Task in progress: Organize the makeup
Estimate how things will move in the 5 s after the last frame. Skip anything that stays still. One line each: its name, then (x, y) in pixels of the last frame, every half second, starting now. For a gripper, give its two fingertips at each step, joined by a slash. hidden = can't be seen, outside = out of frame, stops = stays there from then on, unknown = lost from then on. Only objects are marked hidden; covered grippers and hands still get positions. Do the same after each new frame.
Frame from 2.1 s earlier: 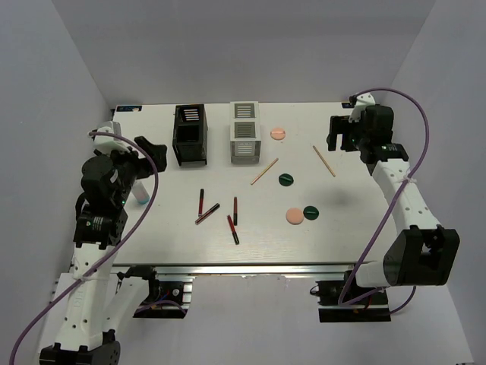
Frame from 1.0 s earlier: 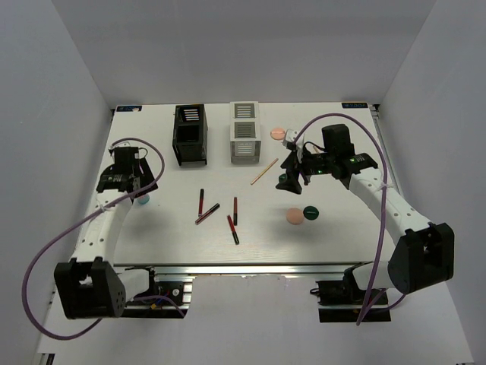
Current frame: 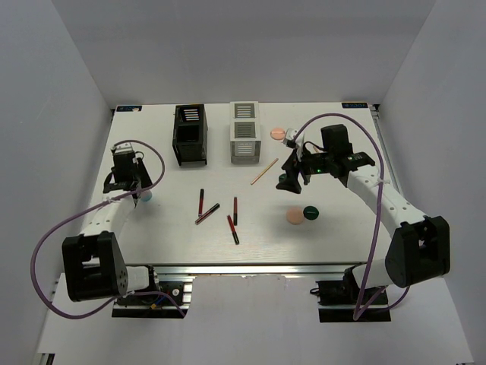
white bottle with blue base: (141, 188) (165, 127) (184, 96) (187, 110) (188, 112) (188, 112) (188, 112) (188, 112) (188, 112) (188, 112) hidden
red lip gloss with black cap: (201, 202) (201, 202) (201, 202) (201, 202) (201, 202) (201, 202) (201, 202) (202, 202) (204, 193) (199, 139) hidden
dark red lip gloss with black cap: (207, 214) (207, 214) (207, 214) (207, 214) (207, 214) (207, 214) (207, 214) (208, 214) (213, 219) stops
robot's left gripper: (132, 185)/(144, 181) (160, 122)/(172, 118) (173, 93)/(186, 88) (175, 104)/(187, 101) (172, 107)/(191, 103) (171, 108)/(171, 108) (196, 193)/(211, 190) (197, 200)/(207, 200) (204, 191)/(206, 191) (195, 128)/(197, 128) (180, 116)/(182, 116)
robot's right gripper: (276, 186)/(281, 168) (278, 177)/(278, 177) (281, 175)/(281, 175) (284, 173)/(284, 173) (283, 176)/(285, 172) (283, 175)/(283, 175) (279, 184)/(284, 177) (272, 191)/(278, 184) (273, 192)/(278, 185) (260, 209)/(264, 202) (257, 205)/(262, 198)

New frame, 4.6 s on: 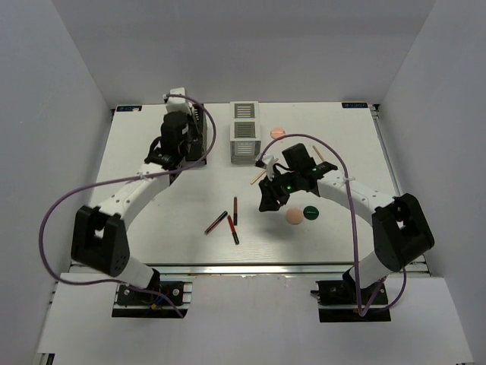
red lip gloss with black cap: (195, 128) hidden (190, 138) stops
dark red lip gloss with black cap: (216, 223) (214, 222) (215, 222) (215, 222) (215, 222) (215, 222) (215, 222) (215, 222) (215, 222) (214, 221) (211, 204)
red lip gloss with black cap: (235, 211) (235, 211) (235, 211) (239, 211) (233, 192) (213, 154) (186, 118) (187, 133) (192, 138) stops
robot's left gripper: (190, 119)/(192, 119) (177, 117)/(187, 116) (174, 116)/(179, 115) (155, 160)/(160, 158) (168, 189)/(178, 186) (181, 205)/(189, 200) (184, 210)/(194, 205) (185, 211)/(198, 206) (211, 206)/(221, 208) (213, 217)/(221, 221) (212, 209)/(215, 210)
robot's right gripper: (259, 209)/(264, 202) (255, 203)/(261, 196) (234, 203)/(242, 199) (235, 205)/(239, 203) (239, 198)/(240, 197) (204, 150)/(204, 148) (182, 115)/(183, 113) (185, 130)/(193, 119) (224, 111)/(226, 105) (258, 164)/(261, 153) (264, 179)/(267, 169)

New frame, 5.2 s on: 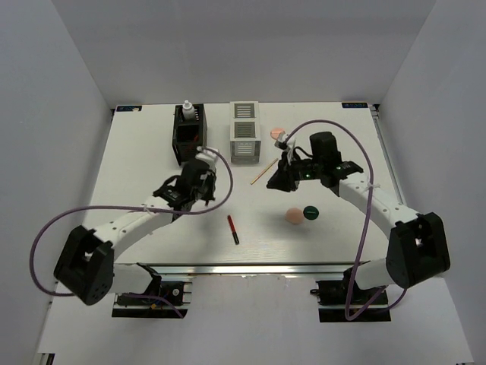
dark red lip gloss with black cap: (209, 193) (189, 132) hidden hidden (192, 138) stops
bright red lip gloss with black cap: (233, 230) (233, 230) (233, 230) (232, 231) (232, 230) (238, 225) (234, 189) (195, 123) (190, 123) (190, 131) (191, 135)
robot's left gripper: (210, 186)/(213, 187) (185, 120)/(188, 119) (180, 117)/(184, 116) (177, 119)/(185, 117) (147, 125)/(162, 121) (152, 178)/(165, 172) (164, 192)/(175, 186) (177, 201)/(187, 195) (179, 201)/(189, 195) (181, 201)/(191, 195) (202, 199)/(205, 198)
robot's right gripper: (266, 185)/(267, 183) (249, 218)/(250, 214) (237, 221)/(244, 212) (232, 222)/(240, 215) (226, 223)/(233, 217) (227, 217)/(227, 216) (221, 188)/(221, 187) (182, 104)/(183, 103) (182, 108)/(183, 107) (179, 127)/(187, 118) (198, 119)/(199, 118)

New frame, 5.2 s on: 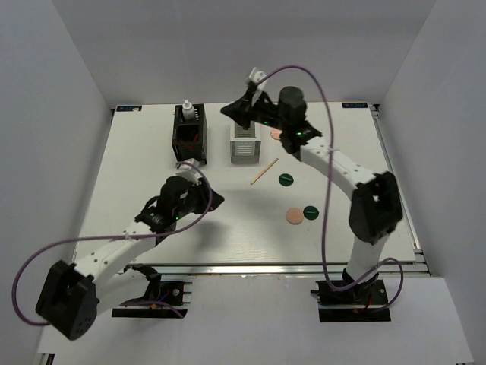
thin gold makeup pencil: (264, 171) (264, 171) (264, 171) (264, 171) (265, 170) (266, 160) (254, 110) (250, 106) (248, 112) (250, 129) (250, 129)
robot's left gripper: (215, 198)/(222, 197) (250, 161)/(266, 168) (260, 163)/(272, 170) (261, 167)/(267, 171) (264, 176)/(264, 176) (270, 162)/(270, 162) (249, 109)/(249, 109) (248, 108)/(249, 108) (246, 112)/(249, 112) (239, 114)/(251, 116) (220, 117)/(235, 120)
robot's right gripper: (222, 109)/(222, 109) (297, 167)/(307, 160) (313, 176)/(319, 171) (312, 175)/(318, 172) (312, 178)/(317, 174) (311, 180)/(317, 176) (311, 181)/(316, 177) (310, 182)/(316, 179) (309, 182)/(317, 178) (309, 183)/(317, 178) (317, 174)/(328, 170)

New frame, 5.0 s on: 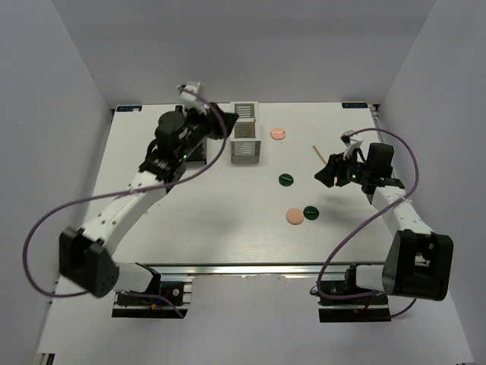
thin gold makeup pencil: (324, 161) (324, 161) (324, 161) (322, 160) (286, 114) (230, 94) (239, 118) (240, 129) stops
robot's left gripper: (223, 111)/(237, 114) (196, 162)/(215, 162) (191, 168)/(211, 167) (192, 169)/(212, 168) (192, 169)/(212, 168) (191, 170)/(210, 168) (192, 170)/(211, 169) (196, 169)/(215, 168) (238, 171)/(253, 171) (279, 174)/(291, 172) (278, 179)/(289, 177)
robot's right gripper: (315, 175)/(326, 171) (324, 155)/(334, 153) (319, 158)/(326, 156) (319, 155)/(319, 155) (284, 108)/(284, 108) (227, 84)/(227, 84) (233, 112)/(235, 111) (237, 111)/(242, 105) (303, 121)/(311, 114) (328, 165)/(336, 162) (330, 168)/(338, 166)

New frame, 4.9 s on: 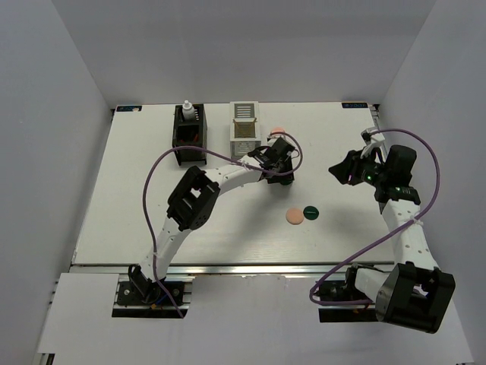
dark green round powder puff: (286, 179) (288, 180) (291, 179) (292, 179) (292, 179) (292, 179) (292, 179) (296, 179) (298, 180) (296, 180) (293, 179)
robot's left gripper: (279, 180)/(291, 178) (278, 179)/(286, 179) (286, 176)/(286, 176) (274, 123)/(274, 123) (276, 125)/(288, 123) (280, 174)/(291, 175) (281, 177)/(293, 179) (290, 177)/(293, 178) (293, 179)/(293, 179) (290, 177)/(290, 177) (287, 175)/(287, 175)
robot's right gripper: (330, 168)/(338, 165) (328, 171)/(336, 170) (328, 174)/(335, 172) (327, 176)/(335, 175) (324, 180)/(335, 178) stops

